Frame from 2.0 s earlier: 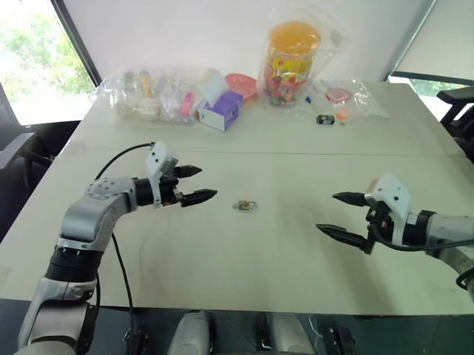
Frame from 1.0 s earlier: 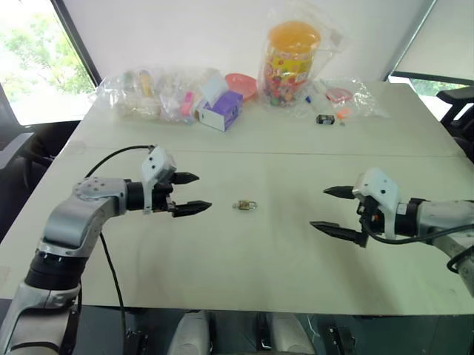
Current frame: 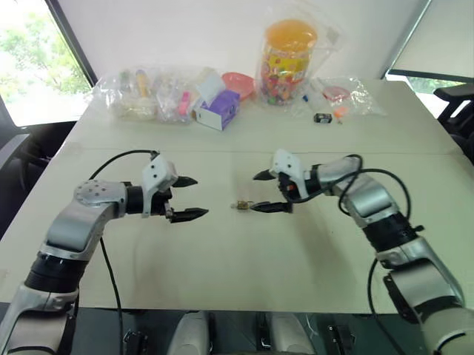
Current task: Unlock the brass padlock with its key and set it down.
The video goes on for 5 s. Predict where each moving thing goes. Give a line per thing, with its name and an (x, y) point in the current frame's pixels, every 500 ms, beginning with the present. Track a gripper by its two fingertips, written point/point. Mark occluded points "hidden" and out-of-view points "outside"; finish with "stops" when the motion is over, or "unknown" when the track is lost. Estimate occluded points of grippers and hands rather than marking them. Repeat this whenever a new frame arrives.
brass padlock: (245, 205) (242, 205) (244, 201) (263, 179) (258, 176) (254, 174) (252, 174) (253, 176) (253, 182) (253, 186) (252, 179)
small silver key: (233, 206) (231, 206) (232, 200) (251, 177) (245, 175) (239, 174) (237, 174) (239, 176) (240, 177) hidden hidden
left gripper: (198, 183)/(209, 211) (195, 185)/(207, 213) (199, 182)/(211, 209) (217, 171)/(227, 193) (223, 171)/(231, 186) (230, 170)/(235, 179) (236, 171)/(238, 176) (241, 174)/(242, 176) (242, 180)/(242, 182) (240, 181)/(242, 185) (235, 170)/(242, 178)
right gripper: (253, 178)/(250, 208) (240, 193)/(237, 217) (238, 194)/(236, 205) (257, 172)/(256, 184) (251, 169)/(250, 182) (245, 166)/(244, 180) (243, 166)/(242, 181) (244, 168)/(243, 183) (245, 175)/(243, 190) (245, 178)/(242, 193) (242, 171)/(241, 186)

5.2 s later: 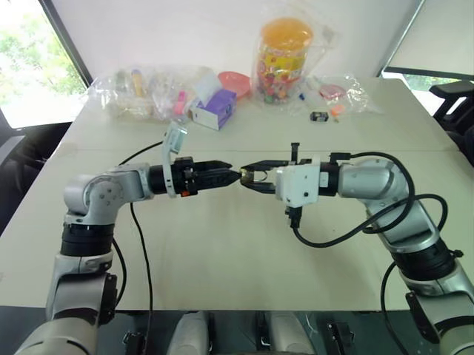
brass padlock: (252, 176) (253, 176) (253, 182) (242, 176) (239, 172) (240, 171) (243, 172) (244, 172) (245, 172) (246, 173) (246, 176)
left gripper: (233, 166)/(241, 175) (241, 169)/(248, 174) (246, 178)/(250, 178) (235, 173)/(238, 173) (231, 168)/(235, 168) (233, 168)/(237, 168) (237, 168)/(240, 168) stops
right gripper: (241, 168)/(241, 183) (242, 168)/(242, 183) (241, 161)/(240, 190) (258, 163)/(252, 198) (259, 169)/(256, 175) (251, 171)/(250, 169) (250, 173)/(248, 172) (258, 179)/(256, 177) (257, 173)/(256, 173) (252, 172)/(251, 171) (269, 196)/(268, 196)

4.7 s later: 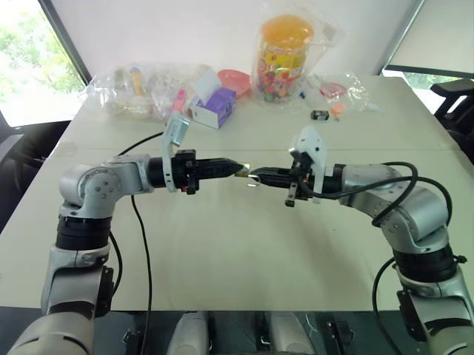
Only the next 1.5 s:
brass padlock: (246, 175) (247, 177) (268, 189) (276, 195)
left gripper: (240, 167)/(244, 166) (240, 171)/(244, 171) (264, 186)/(267, 185) (272, 192)/(276, 190)
right gripper: (250, 175)/(249, 174) (281, 211)/(280, 212) (298, 204)/(297, 205) (304, 200)/(304, 200)

